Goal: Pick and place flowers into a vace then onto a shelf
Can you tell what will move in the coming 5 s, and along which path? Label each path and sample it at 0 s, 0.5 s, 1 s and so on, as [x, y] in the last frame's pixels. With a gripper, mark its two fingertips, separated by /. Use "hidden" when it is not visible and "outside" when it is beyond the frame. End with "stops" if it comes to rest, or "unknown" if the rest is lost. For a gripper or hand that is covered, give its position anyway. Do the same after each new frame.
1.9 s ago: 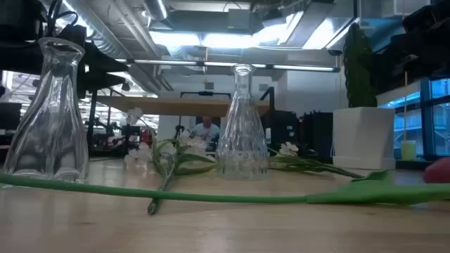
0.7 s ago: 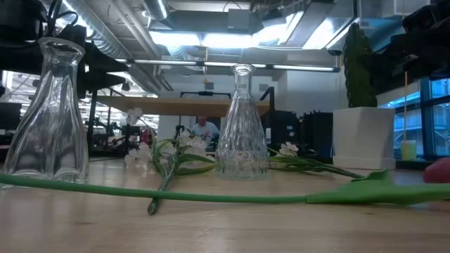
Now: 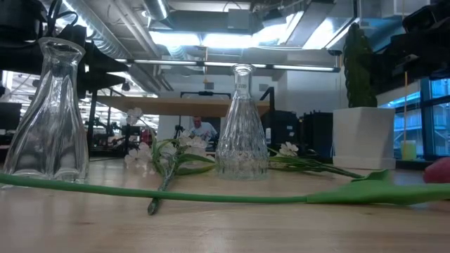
white blossom sprig: [300, 160] [300, 160] [300, 160] [300, 160] [300, 160] [300, 160] [301, 162] [291, 131] [272, 79] [252, 27] [242, 8]
robot's right gripper: [390, 32]/[355, 51] [384, 33]/[353, 56] [337, 25]/[328, 54] [301, 90]/[321, 104] [290, 142]/[312, 150] [290, 165]/[314, 169] [308, 173]/[320, 173] [315, 168]/[316, 168] [269, 55]/[270, 55] outside outside

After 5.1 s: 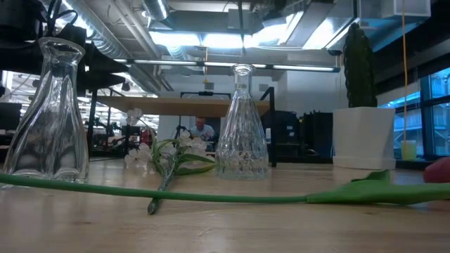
white blossom sprig: [240, 8] [245, 11] [250, 14] [238, 25] [230, 39] [230, 43] [233, 45] [235, 51] stops
robot's right gripper: outside outside outside [228, 20]/[229, 20] [223, 48]/[224, 50] [223, 47]/[224, 49] [222, 39]/[224, 50] [236, 36]/[236, 49] [261, 52]/[263, 73] [351, 13]/[356, 72] outside

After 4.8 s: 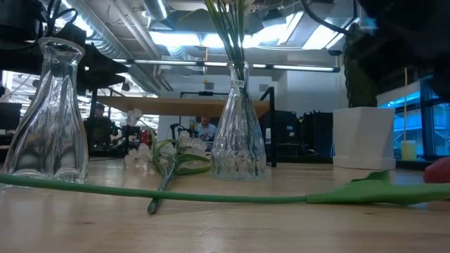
pink tulip with green stem: hidden hidden hidden hidden hidden hidden [419, 98] [384, 70] [326, 23] [264, 7] [255, 7]
robot's right gripper: [446, 54]/outside outside outside outside outside outside [430, 150]/[431, 150] outside outside outside outside

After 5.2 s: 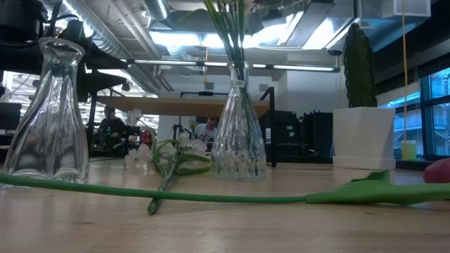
pink tulip with green stem: [252, 7] [253, 7] [254, 8] [252, 11] [252, 19] [253, 27] [250, 38] [246, 44] stops

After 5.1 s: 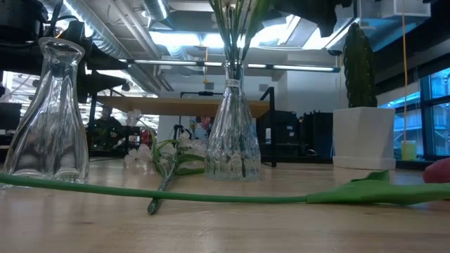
white blossom sprig: [233, 60] [233, 60] [233, 60] [233, 60] [233, 60] [233, 58] [219, 14] [238, 4] [234, 19] [231, 35] [230, 45]
pink tulip with green stem: [245, 48] [245, 48] [245, 48] [245, 48] [245, 48] [244, 45] [222, 10] [239, 3] [238, 16] [237, 29] [238, 38]
ribbed conical glass vase: [233, 124] [233, 124] [233, 124] [233, 124] [233, 124] [234, 121] [210, 56] [237, 15] [235, 38] [233, 61] [232, 75]
robot's right gripper: outside [293, 13]/[293, 36] [272, 50]/[274, 70] [250, 70]/[254, 87] [216, 68]/[224, 82] [216, 77]/[221, 85] [206, 1]/[210, 11] outside [223, 44]/[227, 47] [220, 52]/[225, 54] [226, 46]/[230, 49]

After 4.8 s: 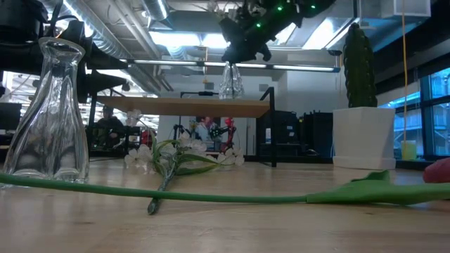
robot's left gripper: [126, 79]/[127, 67] [126, 80]/[127, 67] [126, 80]/[127, 67] [126, 80]/[127, 67] [126, 80]/[127, 67] [126, 80]/[127, 67] [126, 80]/[127, 67] [126, 79]/[127, 66] [126, 80]/[128, 67] [129, 45]/[127, 29] [178, 10]/outside
robot's right gripper: [221, 53]/[226, 55] [226, 51]/[230, 53] [228, 58]/[232, 60] [225, 57]/[235, 62] [225, 56]/[239, 63] [225, 58]/[243, 67] [240, 46]/[256, 59] [264, 27]/[275, 43] [252, 5]/[257, 33] outside/[282, 19] outside/[304, 31]

